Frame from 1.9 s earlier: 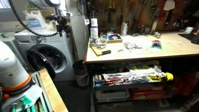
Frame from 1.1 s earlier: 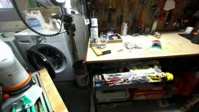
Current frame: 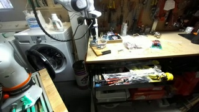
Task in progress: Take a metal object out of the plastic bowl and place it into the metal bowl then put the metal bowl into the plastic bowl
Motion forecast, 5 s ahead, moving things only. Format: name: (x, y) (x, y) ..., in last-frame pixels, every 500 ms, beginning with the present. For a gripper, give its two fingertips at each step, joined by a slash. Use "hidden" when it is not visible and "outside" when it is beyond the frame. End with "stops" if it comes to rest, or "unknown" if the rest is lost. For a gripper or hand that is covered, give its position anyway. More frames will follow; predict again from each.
small metal piece: (101, 46) (101, 46) (101, 46) (101, 46) (101, 46) (101, 45) (100, 40) (96, 37) (93, 40) (93, 43) hidden
gripper: (95, 39)/(93, 35) (98, 41)/(97, 37) (100, 42)/(99, 39) (101, 44)/(101, 41) (101, 45)/(101, 43) (101, 46)/(101, 45) (102, 42)/(102, 42) (98, 35)/(97, 34) (93, 39)/(92, 39) (94, 43)/(93, 42) (94, 43)/(94, 42)

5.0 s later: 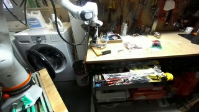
small metal bowl: (93, 44) (93, 44) (93, 44) (93, 41) (92, 38) (92, 35) (97, 36) (100, 38) (101, 40) (102, 43) (102, 44)
gripper: (94, 43)/(94, 42) (95, 42)/(94, 41) (94, 44)/(93, 43) (94, 46)/(93, 45) (93, 45)/(93, 45) (91, 38)/(91, 38) (100, 37)/(100, 37) (102, 41)/(102, 40) (102, 42)/(102, 42) (104, 41)/(102, 38) (99, 33)/(98, 29)

